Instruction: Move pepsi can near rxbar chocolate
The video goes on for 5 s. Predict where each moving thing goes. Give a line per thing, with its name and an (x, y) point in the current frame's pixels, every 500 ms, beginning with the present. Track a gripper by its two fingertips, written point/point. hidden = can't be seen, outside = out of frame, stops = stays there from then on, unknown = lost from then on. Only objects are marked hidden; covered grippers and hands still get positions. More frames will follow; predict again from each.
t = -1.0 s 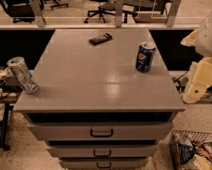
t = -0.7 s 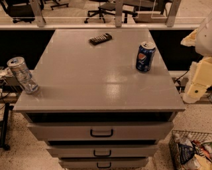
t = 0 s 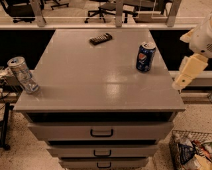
blue pepsi can: (145, 57) (145, 57) (145, 57) (145, 57) (145, 57) (146, 55) (149, 51) (149, 48) (147, 48) (142, 42) (134, 36)
robot gripper with cream fingers: (175, 87)/(181, 39) (164, 82)/(176, 40) (154, 78)/(168, 42) (145, 75)/(159, 43) (138, 70)/(150, 46) (138, 62)/(144, 50) (140, 58)/(146, 47) (141, 55)/(146, 44) (139, 54)/(145, 44) (135, 48)/(140, 38) (128, 42)/(132, 32)

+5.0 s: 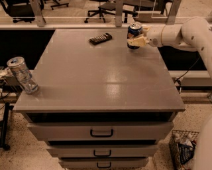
blue pepsi can: (134, 36) (126, 34) (119, 35) (114, 34) (112, 33) stops
robot gripper with cream fingers: (128, 42)/(132, 32) (120, 40)/(124, 31) (113, 40)/(117, 32) (108, 39)/(112, 31) (106, 38)/(110, 30) (106, 38)/(111, 29) (106, 40)/(112, 27) (110, 41)/(123, 21) (115, 38)/(134, 17) (119, 33)/(143, 11) (121, 26)/(148, 0)

